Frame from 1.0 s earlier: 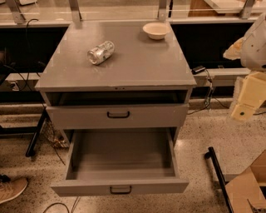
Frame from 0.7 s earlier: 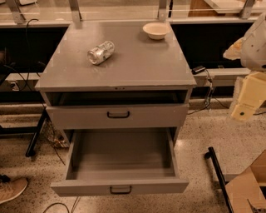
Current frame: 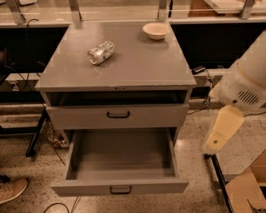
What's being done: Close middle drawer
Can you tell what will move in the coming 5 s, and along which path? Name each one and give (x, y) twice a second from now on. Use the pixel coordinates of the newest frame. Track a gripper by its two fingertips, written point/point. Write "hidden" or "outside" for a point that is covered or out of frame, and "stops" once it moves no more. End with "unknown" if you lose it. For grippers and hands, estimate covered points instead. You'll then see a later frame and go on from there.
robot gripper: (208, 151)/(211, 96) (197, 164)/(204, 113) (185, 177)/(197, 131) (186, 186)/(202, 152) (180, 191)/(195, 168) (175, 198)/(186, 183) (171, 201)/(178, 190) (167, 200)/(171, 192) (164, 197)/(168, 190) (164, 198)/(168, 191) (164, 196)/(168, 189)

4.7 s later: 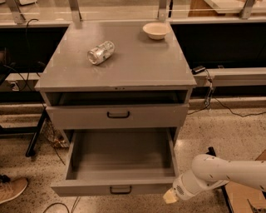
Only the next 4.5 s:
gray drawer with black handle: (121, 163) (121, 160) (121, 156) (121, 148) (121, 145) (121, 144) (121, 141) (121, 139) stops
robot gripper: (165, 199)/(169, 192) (164, 194)/(168, 188) (161, 184)/(165, 180) (155, 175)/(159, 171) (152, 168)/(156, 165) (151, 162)/(155, 159) (150, 158)/(154, 156) (147, 151)/(151, 148) stops

